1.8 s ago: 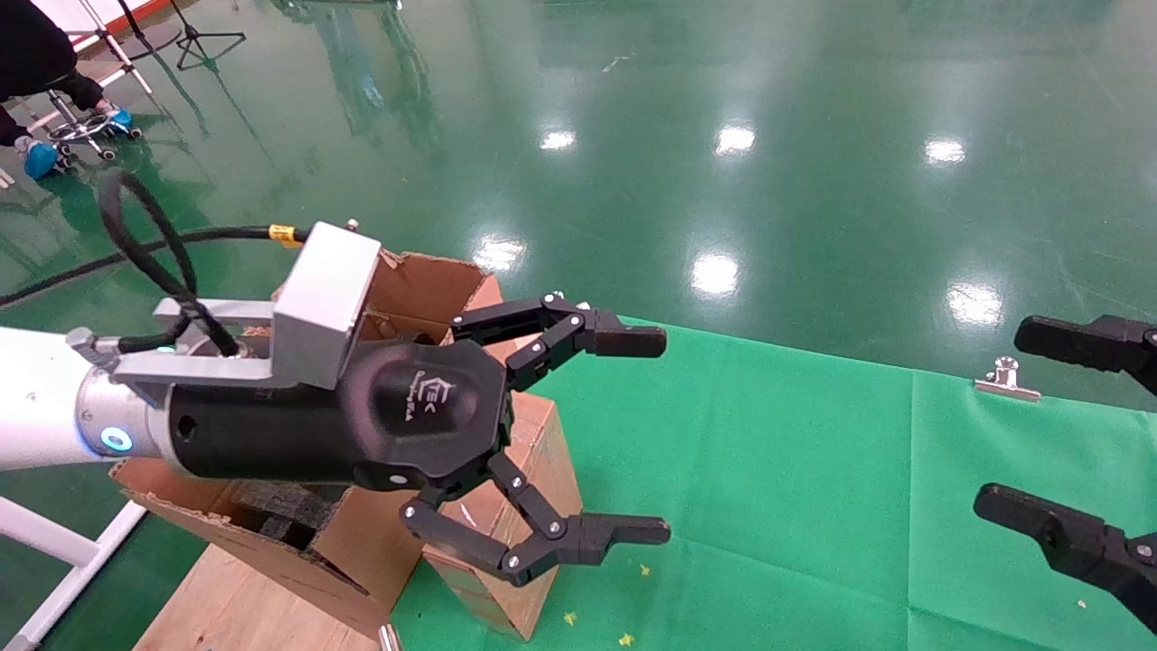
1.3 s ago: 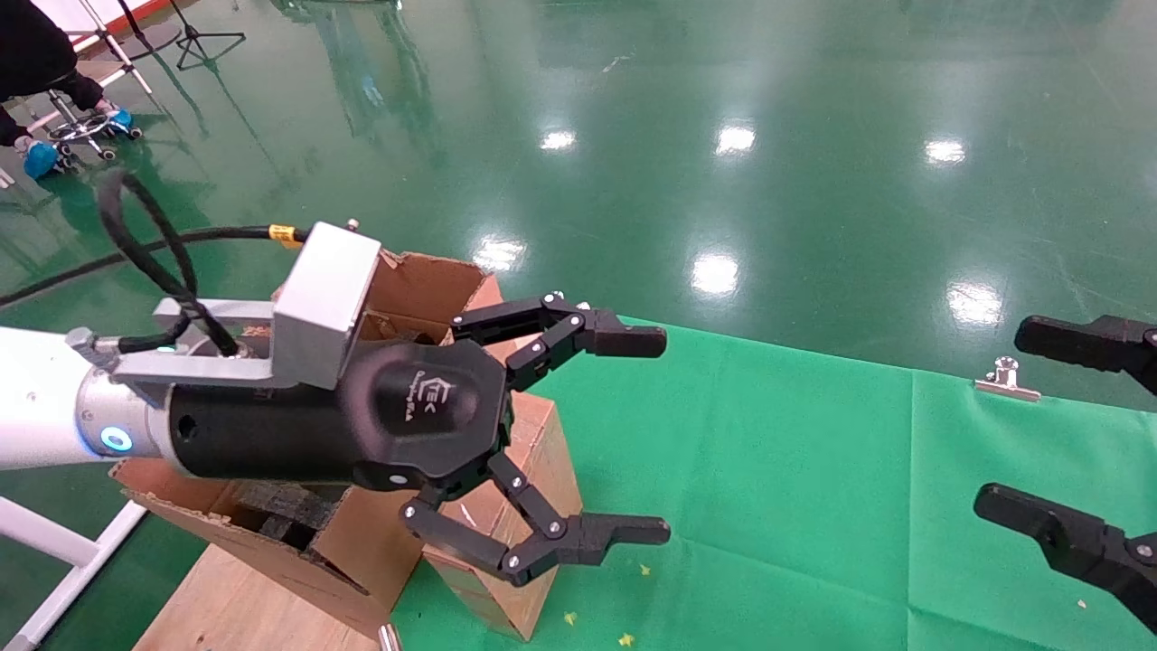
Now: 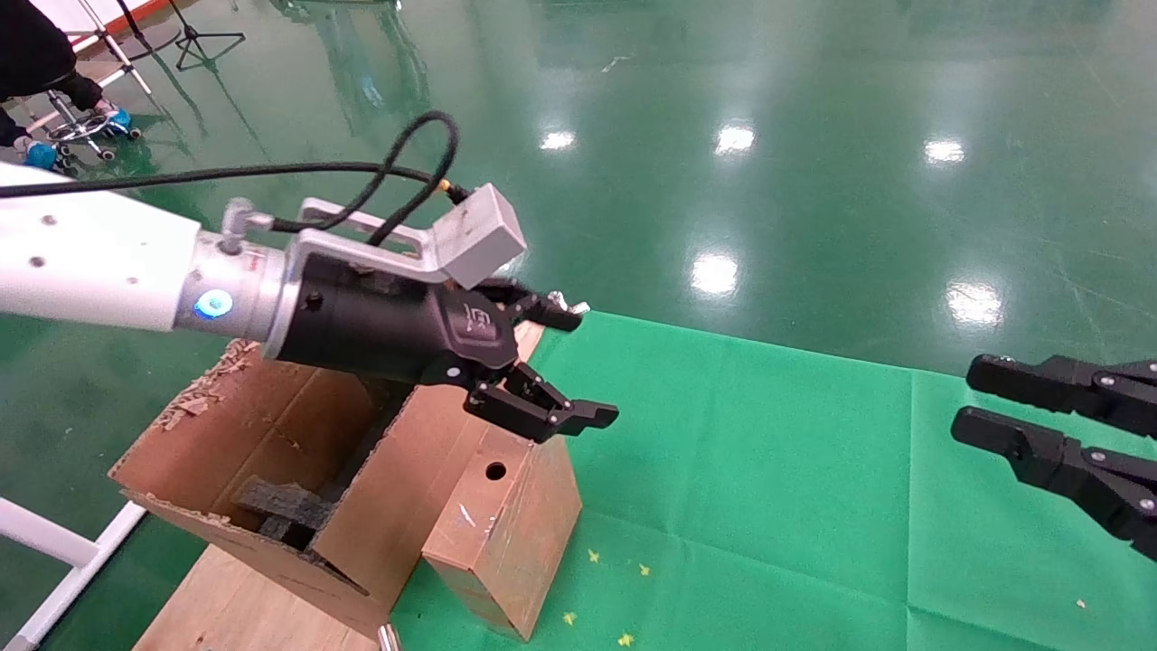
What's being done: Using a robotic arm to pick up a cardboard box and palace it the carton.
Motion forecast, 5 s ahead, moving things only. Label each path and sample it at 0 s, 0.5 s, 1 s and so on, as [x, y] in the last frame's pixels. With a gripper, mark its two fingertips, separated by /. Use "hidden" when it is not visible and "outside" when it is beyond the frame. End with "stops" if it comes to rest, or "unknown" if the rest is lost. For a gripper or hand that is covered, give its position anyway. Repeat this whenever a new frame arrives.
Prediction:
small taped cardboard box: [504, 512] [504, 512] [504, 512] [504, 512] [504, 512] [504, 512] [501, 515] [425, 395] [350, 274] [304, 269] [277, 342]
robot's left gripper: [595, 417]/[575, 335] [541, 400]/[495, 355] [554, 436]/[507, 391] [552, 475]/[510, 421] [554, 484]/[515, 426] [556, 481]/[518, 427] [553, 469]/[526, 432] [542, 353]/[526, 334] [392, 140]/[373, 127] [270, 275]/[253, 263] [269, 307]/[254, 297]

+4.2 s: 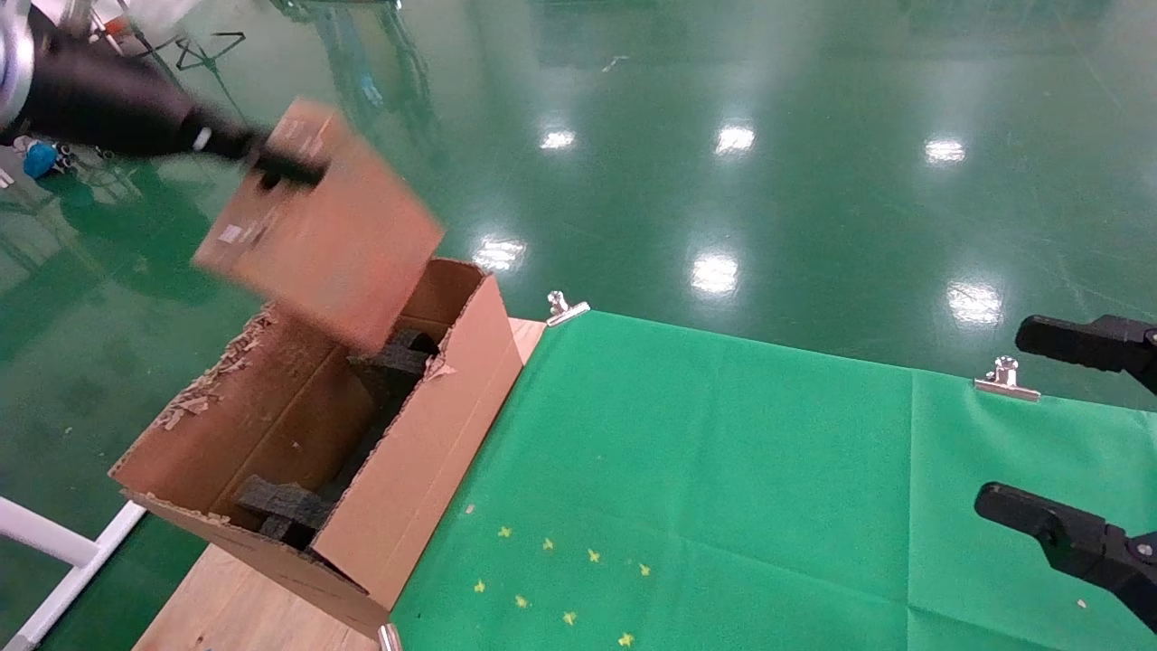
small taped cardboard box: [320, 226] [293, 298] [266, 371] [266, 408] [281, 428] [289, 430] [316, 444] [344, 458] stops
robot's left gripper: [321, 189]/[303, 177] [267, 293]/[251, 282] [260, 319]/[245, 309] [265, 352]/[250, 342] [280, 385]/[267, 377] [285, 385]/[264, 373] [322, 287]/[285, 265] [340, 240]/[295, 208] [423, 245]/[384, 206] [508, 268]/[476, 215] [582, 322]/[559, 244]

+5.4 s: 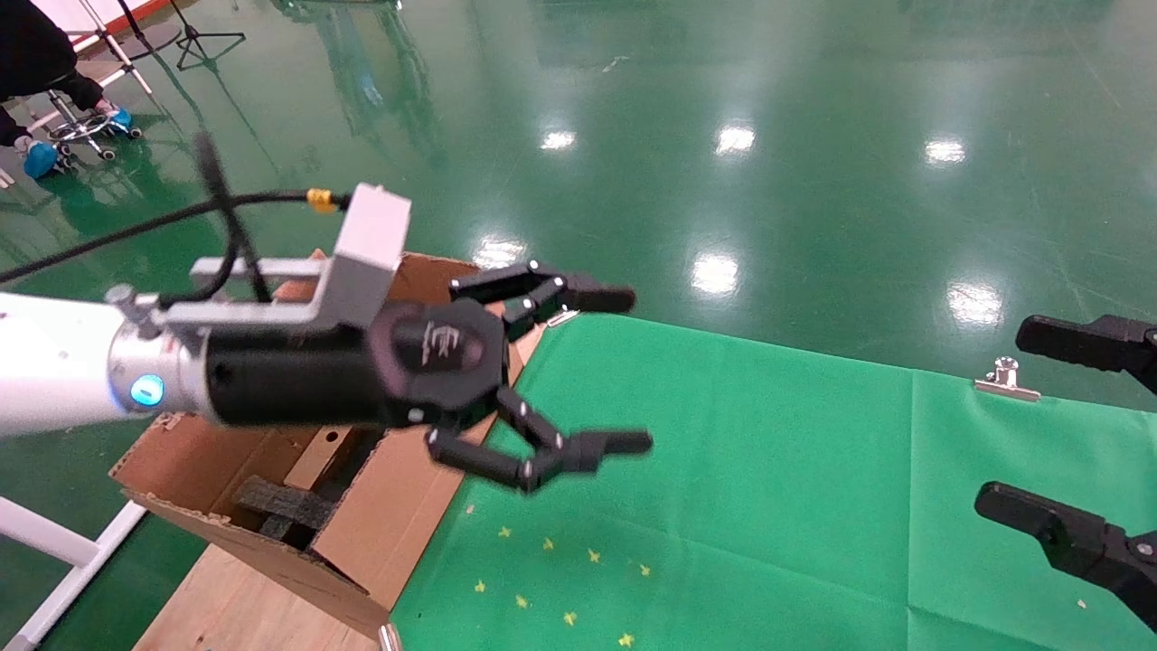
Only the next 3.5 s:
robot's left gripper: [630, 416]/[619, 298] [647, 537]/[652, 365] [646, 525]/[649, 358] [646, 518]/[648, 355] stops

